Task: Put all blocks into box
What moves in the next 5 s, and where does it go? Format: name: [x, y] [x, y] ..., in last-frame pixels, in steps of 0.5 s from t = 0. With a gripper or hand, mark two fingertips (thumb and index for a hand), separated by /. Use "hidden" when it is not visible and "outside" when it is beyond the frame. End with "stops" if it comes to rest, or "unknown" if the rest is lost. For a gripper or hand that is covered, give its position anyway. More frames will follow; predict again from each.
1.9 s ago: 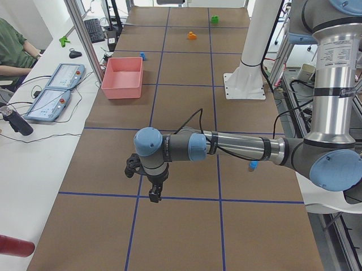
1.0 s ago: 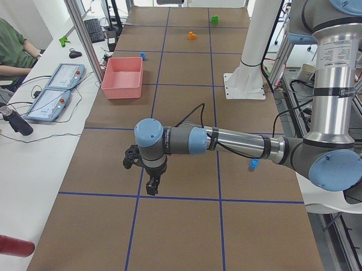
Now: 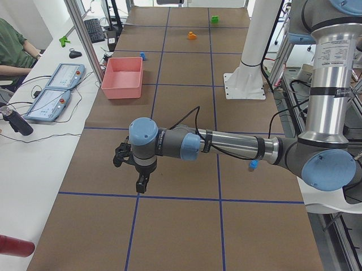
orange block: [192, 36] [192, 36] [192, 36] [192, 36] [189, 36] [183, 35] [177, 34] [165, 37] [147, 47] [128, 56] [127, 63]
hand on the left: outside outside [18, 41]/[21, 41] [13, 42]/[17, 41] [11, 42]/[14, 41] [10, 43]/[14, 42] [10, 45]/[14, 43] [12, 46]/[16, 45] [18, 48]/[21, 47] [23, 50]/[26, 50] [27, 53]/[30, 54]
hand on the right: [40, 55]/[42, 55] [32, 44]/[34, 42] [26, 34]/[28, 30] [32, 38]/[35, 37] [35, 41]/[38, 41] stops
robot's right gripper: [181, 3]/outside [180, 10]/[177, 6] [186, 24]/[183, 20] [191, 32]/[188, 28] [192, 36]/[190, 32] [191, 36]/[190, 34] [182, 32]/[181, 31] [163, 32]/[163, 31] [140, 43]/[140, 42] [125, 54]/[126, 52] [124, 61]/[125, 57]

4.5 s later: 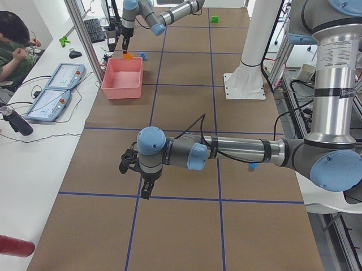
orange block: [128, 56] [127, 63] [126, 70] [126, 76] stops
purple block: hidden hidden hidden hidden hidden hidden [175, 143] [168, 128] [147, 106] [126, 85] hidden
hand on the left: [23, 50]/[26, 50] [27, 53]/[30, 54] [31, 57]/[34, 57] [34, 59]/[37, 60] outside outside outside outside outside outside outside
hand on the right: [36, 41]/[40, 42] [37, 41]/[40, 42] [37, 41]/[41, 43] [38, 42]/[42, 44] [38, 44]/[42, 46] [39, 47]/[42, 49] [36, 47]/[38, 49] [25, 43]/[26, 41] [23, 46]/[21, 46] [21, 49]/[17, 50] [18, 50]/[13, 52]
robot's left gripper: [148, 195]/[155, 175] [148, 194]/[154, 174] [146, 185]/[154, 167] [154, 164]/[160, 148] [166, 152]/[170, 138] [175, 151]/[179, 139] [177, 147]/[178, 143] [171, 130]/[171, 125] [150, 100]/[150, 96] [127, 83]/[126, 78] [120, 76]/[120, 72]
robot's right gripper: [125, 54]/[126, 52] [124, 61]/[125, 57] [125, 57]/[127, 49] [140, 44]/[141, 37] [162, 33]/[161, 27] [170, 30]/[168, 24] [171, 31]/[169, 24] [168, 35]/[166, 28] [161, 41]/[159, 34] [156, 44]/[154, 37] [155, 44]/[153, 38]

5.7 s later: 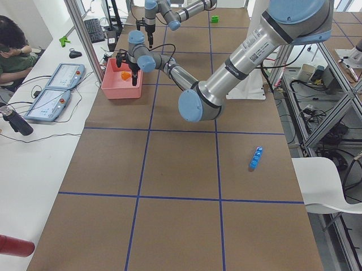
small blue block: hidden [143, 56] [143, 56] [142, 55] [139, 52] [131, 46] hidden hidden hidden hidden hidden
hand on the right: [12, 51]/[7, 53] [10, 51]/[5, 53] [10, 51]/[5, 53] [11, 51]/[5, 53] [12, 51]/[7, 53] [19, 50]/[15, 52] [25, 46]/[23, 48] [26, 42]/[27, 41] [28, 39]/[30, 36] [33, 44]/[35, 43] [38, 50]/[40, 49]
robot's left gripper: [134, 85]/[135, 74] [146, 101]/[148, 89] [147, 102]/[149, 90] [147, 103]/[150, 91] [147, 103]/[150, 91] [147, 103]/[150, 92] [147, 103]/[150, 92] [148, 104]/[150, 92] [149, 106]/[152, 94] [163, 121]/[165, 108] [183, 140]/[185, 127]
robot's right gripper: [151, 48]/[150, 41] [145, 53]/[146, 46] [143, 57]/[144, 51] [143, 57]/[144, 54] [141, 55]/[142, 53] [130, 43]/[131, 41] [126, 48]/[127, 46] [127, 53]/[130, 49] [130, 53]/[134, 47] [146, 43]/[148, 36] [166, 32]/[166, 25]

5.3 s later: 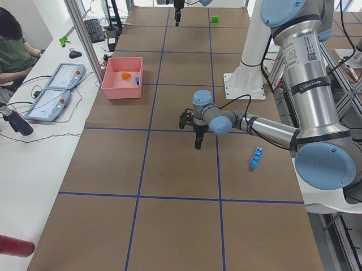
hand on the left: outside outside [14, 60]/[17, 59] [16, 60]/[19, 59] [17, 60]/[21, 60] [19, 60]/[23, 61] stops
hand on the right: [41, 54]/[44, 53] [29, 58]/[31, 60] [17, 62]/[19, 67] [16, 64]/[17, 69] [16, 65]/[18, 71] [17, 66]/[20, 73] stops
robot's left gripper: [199, 149]/[202, 136] [225, 159]/[230, 146] [241, 157]/[250, 146] [251, 155]/[263, 146] [250, 160]/[263, 153] [249, 162]/[263, 156] [249, 166]/[262, 161] [250, 165]/[263, 160] [251, 163]/[263, 158] [252, 160]/[262, 156] [255, 155]/[259, 152]
robot's right gripper: [177, 26]/[176, 20] [187, 21]/[185, 15] stops

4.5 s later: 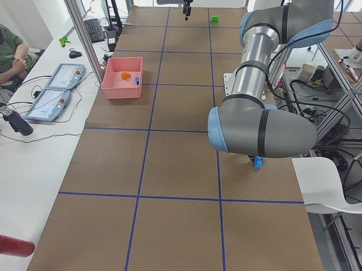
long blue block: [259, 158] hidden hidden hidden [218, 90] [192, 79] [169, 72] [147, 66] [132, 65] [130, 72] [128, 78]
hand on the right: [18, 67]/[22, 75] [18, 67]/[22, 75] [18, 67]/[22, 75] [18, 67]/[22, 75] [18, 67]/[22, 75] [18, 67]/[22, 75] [18, 67]/[22, 75] [18, 67]/[22, 75] [21, 66]/[25, 72] [30, 61]/[33, 64] [38, 58]/[41, 58]
robot's left gripper: [252, 160]/[262, 156] [255, 155]/[259, 152] [252, 139]/[256, 136] [243, 117]/[244, 112] [221, 93]/[221, 88] [194, 82]/[195, 77] [173, 77]/[172, 72] [152, 70]/[152, 65] [129, 68]/[127, 64] [125, 71]/[123, 66] [136, 70]/[135, 60]
robot's right gripper: [186, 21]/[184, 14] [186, 21]/[184, 14] [186, 21]/[184, 15] [186, 21]/[184, 15] [186, 21]/[184, 15] [186, 21]/[184, 14] [186, 17]/[183, 11] [183, 13]/[179, 7] [183, 11]/[179, 5] [184, 11]/[181, 6] [188, 12]/[185, 6]

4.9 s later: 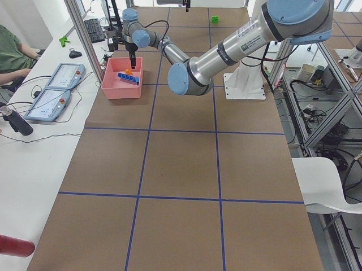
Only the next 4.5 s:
green block: [214, 19] [214, 19] [214, 19] [214, 19] [214, 19] [214, 19] [214, 19] [214, 20] [209, 20] [206, 20]
robot's left gripper: [134, 69]/[133, 59] [153, 97]/[156, 87] [166, 121]/[172, 109] [167, 122]/[173, 109] [168, 119]/[173, 107] [168, 118]/[173, 105] stops
robot's right gripper: [188, 12]/[184, 6] [195, 12]/[192, 6] [203, 14]/[201, 9] [211, 17]/[209, 12] [216, 19]/[213, 14] [218, 19]/[215, 14] [218, 20]/[215, 16] [218, 21]/[216, 19] [214, 21]/[213, 19] [204, 22]/[203, 20]

